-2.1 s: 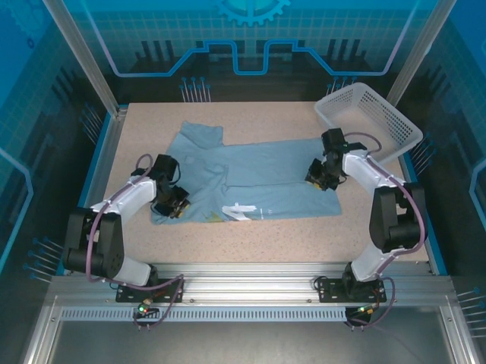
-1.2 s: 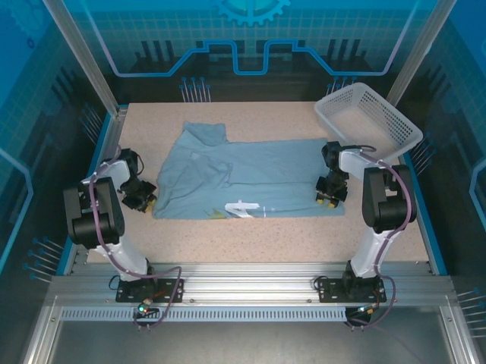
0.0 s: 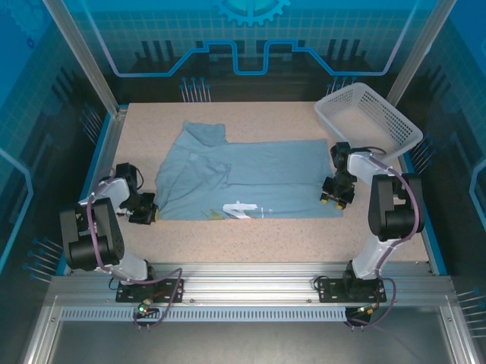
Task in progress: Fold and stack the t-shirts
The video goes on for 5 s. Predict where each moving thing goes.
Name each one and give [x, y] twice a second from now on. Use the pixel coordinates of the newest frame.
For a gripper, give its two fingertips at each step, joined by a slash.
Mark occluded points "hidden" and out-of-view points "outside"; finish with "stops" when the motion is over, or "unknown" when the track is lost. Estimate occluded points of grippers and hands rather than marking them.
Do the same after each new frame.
light blue printed t-shirt: [243, 177] [238, 184] [232, 190] [229, 194] [229, 194] [229, 194] [229, 195] [229, 195] [230, 194] [232, 208] [232, 211]
robot's left gripper: [155, 218]/[155, 218] [146, 232]/[146, 232] [134, 226]/[136, 214] [159, 146]/[168, 136] [165, 138]/[173, 128] [172, 138]/[181, 128] [181, 146]/[185, 142] [177, 144]/[178, 144] [166, 144]/[166, 144] [156, 185]/[156, 185] [152, 207]/[152, 207]
robot's right gripper: [326, 203]/[335, 207] [320, 215]/[328, 217] [314, 196]/[327, 200] [299, 149]/[310, 151] [303, 149]/[311, 150] [307, 151]/[309, 152] [306, 153]/[309, 153] [307, 155]/[307, 155] [312, 146]/[312, 146] [319, 177]/[319, 177] [322, 182]/[322, 182]

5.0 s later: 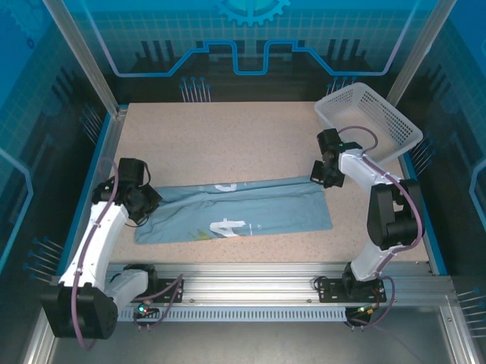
light blue printed t-shirt: [232, 211] [232, 212] [231, 214] [232, 213] [236, 194] [238, 182] stops
robot's left gripper: [152, 207]/[152, 207] [153, 229]/[153, 229] [148, 230]/[156, 220] [165, 202]/[168, 198] [169, 176]/[172, 171] [159, 165]/[166, 158] [191, 177]/[200, 173] [197, 183]/[200, 182] [199, 182]/[199, 182] [212, 208]/[216, 205] [206, 192]/[211, 187]
robot's right gripper: [322, 182]/[322, 182] [326, 195]/[327, 195] [325, 192]/[331, 194] [301, 199]/[305, 201] [304, 178]/[307, 179] [296, 165]/[300, 166] [272, 170]/[280, 172] [273, 169]/[280, 171] [273, 170]/[280, 172] [277, 176]/[283, 178] [278, 176]/[284, 178]

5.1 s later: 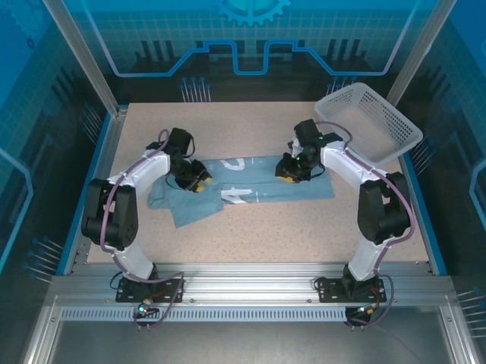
robot's left gripper: [203, 187]/[208, 182] [163, 170]/[170, 163] [165, 171]/[169, 167] [160, 169]/[160, 169] [152, 177]/[160, 169] [170, 226]/[178, 217] [174, 223]/[174, 223] [181, 223]/[181, 223] [179, 230]/[184, 223] [162, 192]/[169, 182] [159, 194]/[167, 186]
robot's right gripper: [277, 177]/[283, 179] [271, 173]/[277, 175] [277, 170]/[283, 172] [280, 172]/[286, 175] [281, 174]/[287, 176] [273, 168]/[279, 170] [274, 171]/[280, 173] [274, 171]/[281, 173] [274, 173]/[281, 175] [269, 170]/[276, 172] [260, 165]/[268, 168]

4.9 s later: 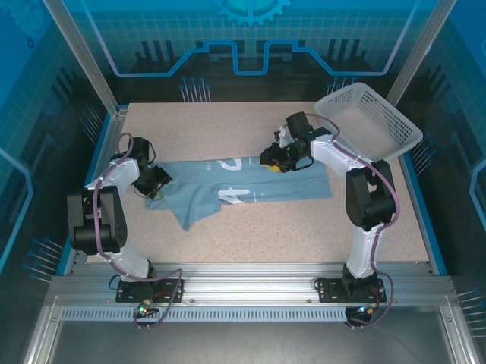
light blue printed t-shirt: [234, 184] [234, 184] [234, 184] [234, 183] [235, 182] [236, 181] [236, 181] [236, 181] [241, 180] [246, 178] [252, 176]
robot's left gripper: [159, 192]/[168, 184] [161, 193]/[166, 189] [163, 189]/[163, 189] [162, 169]/[163, 169] [165, 158]/[165, 158] [160, 161]/[167, 156] [173, 168]/[179, 162] [174, 176]/[178, 171] [193, 140]/[197, 134] [210, 146]/[213, 140] [212, 161]/[214, 156]
robot's right gripper: [260, 165]/[268, 168] [260, 165]/[268, 168] [260, 165]/[268, 168] [260, 165]/[268, 168] [262, 168]/[269, 171] [264, 170]/[271, 173] [292, 168]/[299, 170] [303, 177]/[310, 178] [297, 201]/[305, 204] [274, 170]/[281, 172] [271, 174]/[278, 175]

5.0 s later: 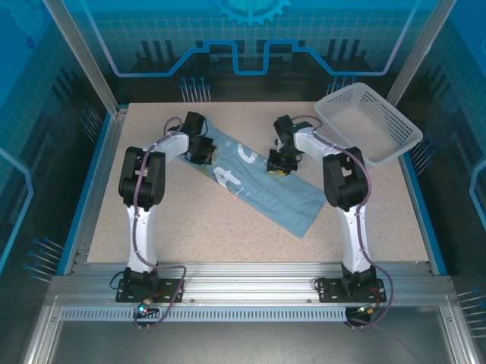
light blue printed t-shirt: [252, 176] [264, 179] [260, 175] [260, 175] [260, 175] [260, 176] [260, 181] [259, 168] [257, 155] stops
robot's left gripper: [212, 161]/[214, 156] [246, 136]/[248, 130] [231, 145]/[238, 134] [229, 245]/[241, 237] [242, 245]/[249, 240] [242, 245]/[243, 244] [243, 244]/[243, 244] [241, 181]/[241, 180] [232, 163]/[240, 150] [235, 213]/[242, 201] [239, 206]/[240, 204]
robot's right gripper: [271, 173]/[278, 175] [279, 191]/[286, 195] [281, 178]/[291, 184] [292, 231]/[304, 237] [287, 237]/[295, 242] [289, 241]/[289, 241] [290, 246]/[291, 246] [277, 181]/[278, 181] [271, 148]/[283, 156] [283, 188]/[294, 195] [280, 195]/[286, 200]

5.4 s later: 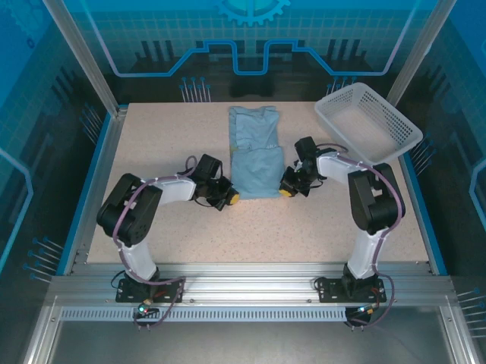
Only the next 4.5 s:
light blue printed t-shirt: [256, 153] [262, 169] [268, 185] [268, 188] [269, 192] [268, 181] [269, 167] stops
robot's left gripper: [237, 199]/[237, 198] [229, 225]/[236, 217] [237, 238]/[244, 228] [248, 229]/[248, 229] [246, 230]/[246, 229] [245, 196]/[245, 196] [252, 145]/[252, 144] [244, 143]/[249, 133] [242, 142]/[250, 133] [245, 136]/[252, 129]
robot's right gripper: [281, 193]/[282, 193] [286, 213]/[286, 213] [293, 232]/[293, 232] [294, 232]/[295, 232] [298, 235]/[298, 235] [295, 200]/[295, 200] [290, 149]/[290, 149] [295, 141]/[304, 150] [293, 151]/[303, 159] [291, 150]/[300, 156]

